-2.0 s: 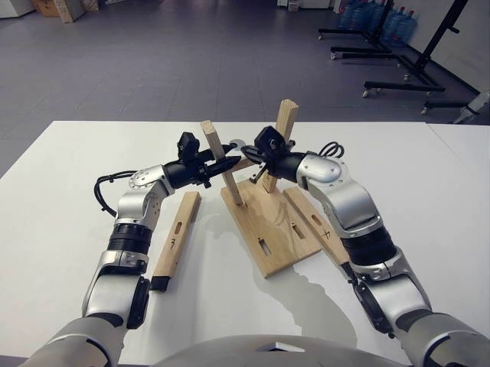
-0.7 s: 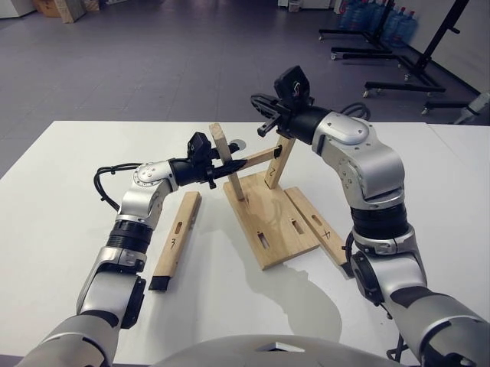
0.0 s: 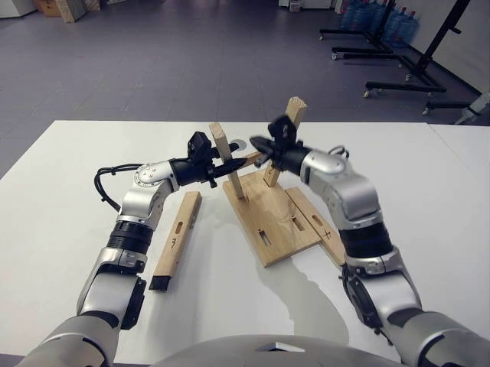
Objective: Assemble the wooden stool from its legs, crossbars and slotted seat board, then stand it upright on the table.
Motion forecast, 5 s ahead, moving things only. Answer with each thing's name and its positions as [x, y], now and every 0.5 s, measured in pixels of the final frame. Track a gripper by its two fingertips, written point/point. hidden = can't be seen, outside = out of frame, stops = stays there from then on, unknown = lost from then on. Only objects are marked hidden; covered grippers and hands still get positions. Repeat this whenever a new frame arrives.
left gripper: [247, 159]/[239, 144] [247, 159]/[238, 144] [247, 160]/[238, 145] [248, 159]/[239, 144] [250, 158]/[235, 137] [243, 156]/[220, 126] [183, 129]/[152, 109] [90, 72]/[54, 84] [101, 93]/[65, 102] [108, 104]/[70, 107] [107, 106]/[68, 109]
right gripper: [250, 140]/[253, 137] [253, 90]/[256, 87] [249, 145]/[253, 142] [249, 122]/[253, 119] [252, 113]/[255, 110] [257, 110]/[261, 107] [294, 94]/[299, 90] [380, 102]/[389, 93] [327, 209]/[334, 193] [308, 236]/[311, 217] [296, 225]/[302, 206]

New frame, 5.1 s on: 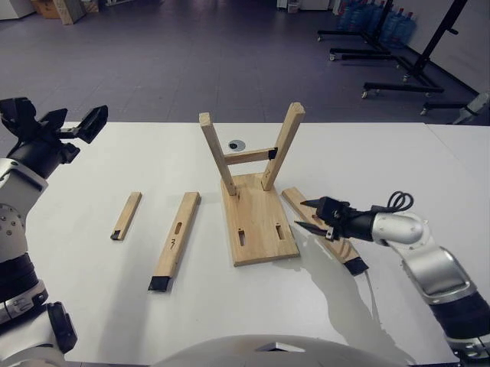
short wooden crossbar: [126, 216] [126, 216] [126, 216] [126, 216] [127, 216] [123, 165] [143, 55] [198, 7] [234, 15] [264, 28] [266, 31]
left gripper: [106, 106]/[67, 109] [140, 193]/[102, 191] [139, 223]/[106, 220] [141, 220]/[113, 217] [136, 221]/[119, 218] [130, 172]/[114, 170] [160, 59]/[139, 58] [224, 8]/[199, 4] [249, 23]/[227, 13] [270, 41]/[252, 27] [275, 43]/[256, 28]
right gripper: [294, 222]/[300, 203] [340, 185]/[354, 171] [329, 187]/[342, 173] [323, 187]/[337, 173] [323, 188]/[337, 174] [330, 180]/[345, 167] [351, 103]/[366, 94] [342, 4]/[356, 0] [302, 4]/[319, 0] [270, 4]/[291, 0] [268, 0]/[288, 0]

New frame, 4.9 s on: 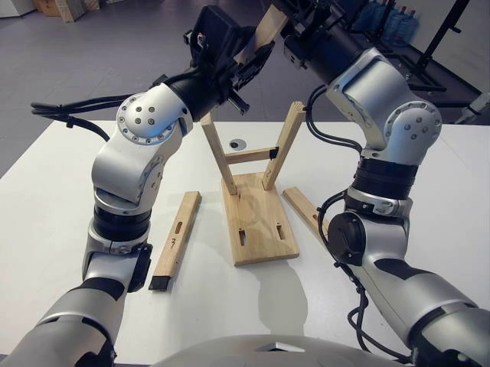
short wooden crossbar: [266, 31] [269, 32] [298, 28] [442, 8] [367, 153] [339, 194] [334, 198] [333, 196] [335, 190] stops
wooden leg marked 4: [324, 230] [324, 230] [324, 230] [324, 230] [324, 230] [324, 230] [325, 229] [327, 224] [328, 219] stops
left gripper: [274, 42]/[256, 28] [276, 44]/[258, 29] [248, 54]/[219, 34] [138, 0]/[88, 0] [122, 70]/[89, 76] [129, 94]/[99, 100] [133, 96]/[103, 101] [138, 96]/[108, 100] [142, 96]/[111, 99] stops
right gripper: [269, 0]/[289, 0] [265, 0]/[282, 0] [294, 0]/[311, 0] [438, 0]/[456, 0] [357, 134]/[369, 134] [328, 175]/[339, 175] [320, 181]/[331, 179] [319, 180]/[326, 177] [312, 189]/[325, 185] [315, 174]/[333, 166] [320, 104]/[343, 100]

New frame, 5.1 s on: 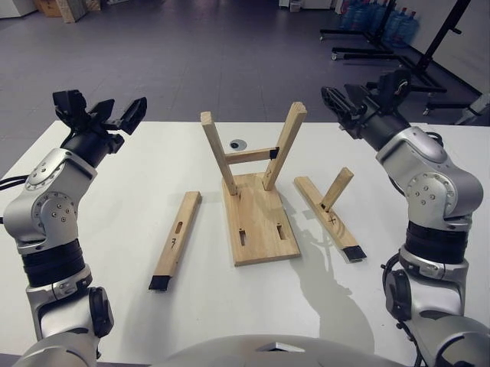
short wooden crossbar: [336, 189] [336, 189] [336, 189] [333, 189] [331, 190] [331, 190] [328, 190] [338, 187] [372, 178] [360, 172] [324, 156]
wooden leg marked 4: [328, 217] [328, 217] [328, 217] [327, 217] [327, 217] [327, 217] [325, 217] [329, 215] [346, 207] [321, 205] [279, 191]
left gripper: [145, 97]/[115, 99] [149, 99]/[118, 100] [149, 100]/[119, 102] [142, 105]/[111, 108] [126, 127]/[97, 131] [115, 152]/[88, 157] [123, 146]/[98, 151] [134, 147]/[114, 153] [163, 166]/[153, 169] [200, 175]/[197, 169] [236, 171]/[234, 161]
right gripper: [322, 88]/[345, 85] [330, 96]/[338, 95] [338, 92]/[345, 91] [375, 63]/[397, 64] [373, 122]/[401, 119] [328, 232]/[355, 223] [319, 228]/[341, 220] [329, 228]/[347, 221] [350, 223]/[367, 217] [335, 230]/[346, 217] [297, 221]/[306, 206]

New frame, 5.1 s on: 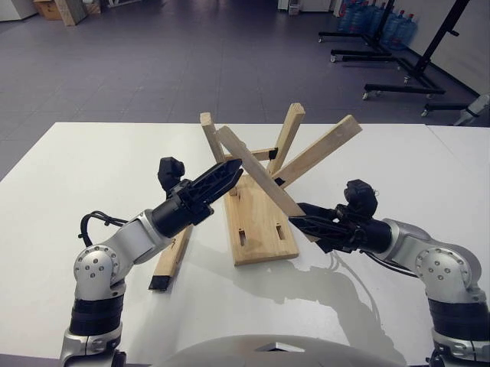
short wooden crossbar: [316, 152] [301, 152] [297, 153] [294, 154] [290, 155] [284, 157] [261, 156] [251, 157] [261, 181] [264, 186] [267, 186]
wooden leg marked 4: [270, 187] [253, 184] [251, 186] [250, 187] [249, 188] [243, 187] [216, 172] [207, 167] [214, 189] [216, 193] [217, 193]
left gripper: [243, 170]/[241, 160] [253, 145]/[252, 156] [255, 148]/[251, 157] [256, 150]/[250, 158] [257, 152]/[250, 159] [253, 155]/[246, 159] [237, 155]/[227, 149] [232, 159]/[220, 147] [238, 184]/[230, 169] [240, 190]/[233, 173] [242, 191]/[235, 173]
right gripper: [289, 219]/[297, 203] [273, 218]/[283, 203] [269, 219]/[279, 204] [265, 219]/[275, 205] [262, 220]/[272, 206] [276, 216]/[271, 200] [298, 217]/[292, 202] stops

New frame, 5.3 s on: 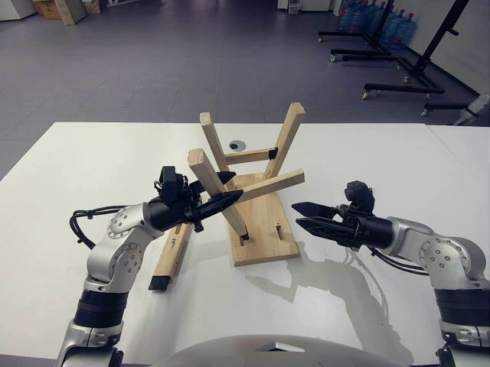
short wooden crossbar: [268, 187] [264, 193] [265, 195] [267, 198] [270, 204] [274, 213] [272, 206] [282, 205] stops
wooden leg marked 4: [217, 193] [217, 199] [218, 201] [221, 202] [226, 207] [230, 215] [232, 209] [243, 213] stops
wooden leg marked 3: [175, 241] [175, 241] [175, 241] [175, 241] [175, 241] [175, 241] [175, 241] [175, 241] [175, 241] [167, 244] [164, 245]
left gripper: [243, 191]/[236, 173] [242, 196]/[234, 180] [243, 199]/[236, 181] [246, 202]/[238, 184] [251, 209]/[244, 190] [256, 223]/[250, 201] [257, 217]/[250, 196] [240, 251]/[234, 227] [206, 223]/[187, 201] [183, 240]/[158, 228] [177, 247]/[156, 242]
right gripper: [296, 220]/[292, 205] [295, 220]/[291, 205] [295, 220]/[290, 205] [293, 222]/[289, 207] [291, 222]/[287, 208] [303, 227]/[302, 215] [306, 229]/[306, 219] [305, 232]/[305, 221] [313, 234]/[315, 225] [316, 233]/[324, 225] [314, 231]/[324, 224]

